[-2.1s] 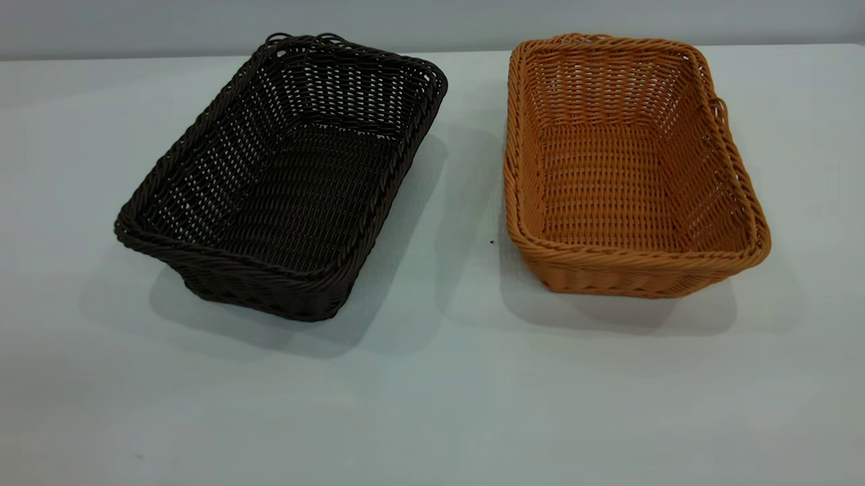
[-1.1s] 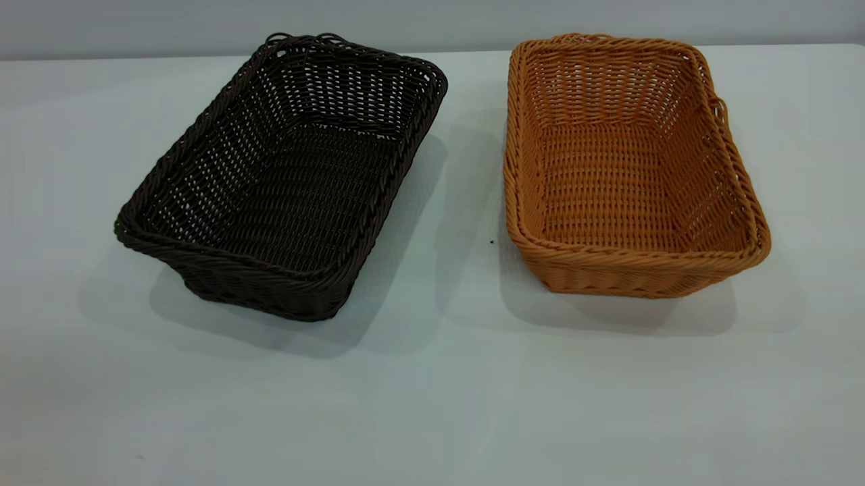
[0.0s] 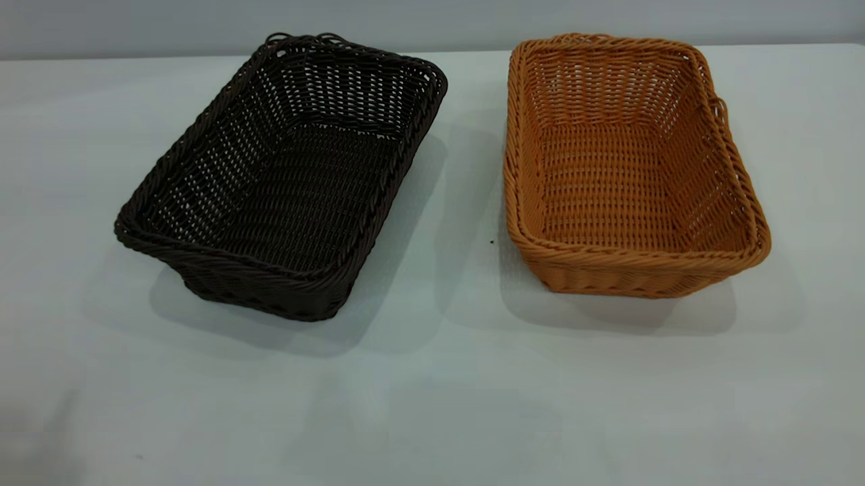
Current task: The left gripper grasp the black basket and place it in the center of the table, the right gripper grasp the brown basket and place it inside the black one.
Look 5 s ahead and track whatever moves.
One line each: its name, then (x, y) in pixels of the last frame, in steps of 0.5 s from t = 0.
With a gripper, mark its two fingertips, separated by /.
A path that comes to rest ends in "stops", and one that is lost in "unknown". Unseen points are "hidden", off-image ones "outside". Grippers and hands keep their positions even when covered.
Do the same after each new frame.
black wicker basket: (283, 181) (283, 181) (283, 181) (285, 180) (291, 177) (236, 138) (231, 140) (225, 142) (272, 167) (349, 205) (420, 241)
brown wicker basket: (627, 167) (627, 167) (627, 167) (627, 167) (627, 167) (627, 166) (633, 129) (639, 92) (663, 59) (698, 30) (729, 3)
robot's left gripper: outside outside (131, 73)/(185, 83) (212, 133)/(256, 143) (253, 143)/(259, 144) (198, 86)/(205, 87) (194, 82)/(201, 84) (195, 80)/(202, 83) (334, 99)/(337, 105) (464, 139)/(464, 147) (463, 156)/(463, 183)
robot's right gripper: outside outside outside outside (802, 84)/outside (638, 182)/(680, 255) (613, 224)/(639, 286) (637, 241)/(640, 248) (770, 50)/(770, 59) (788, 34)/(789, 43) (786, 37)/(787, 45)

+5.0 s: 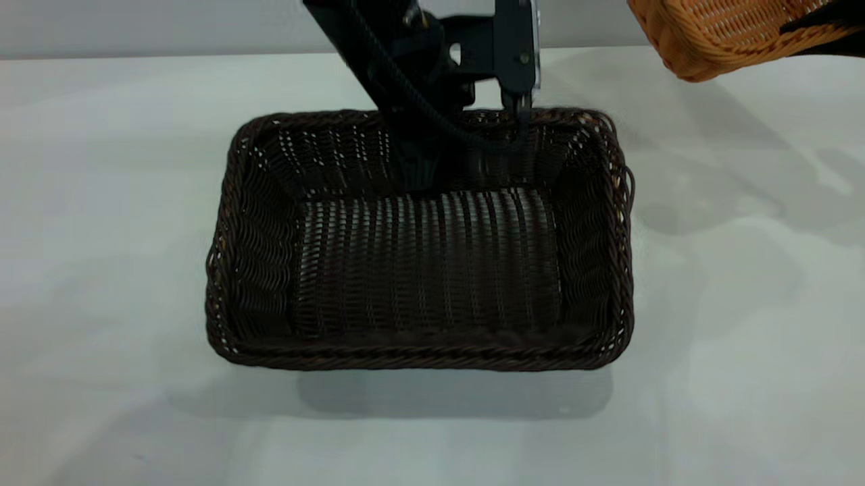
brown wicker basket: (730, 3) (717, 5) (615, 30) (533, 106) (452, 183) (429, 205) (424, 209) stops
robot's left gripper: (463, 156)/(463, 178) (399, 51)/(421, 99) outside outside outside outside outside outside outside outside outside
robot's right gripper: (786, 35)/(787, 44) (788, 36)/(790, 44) (739, 68)/(745, 75) (633, 161)/(642, 166) (615, 206)/(624, 209) (586, 222)/(600, 227) (566, 120)/(631, 137) outside outside outside outside

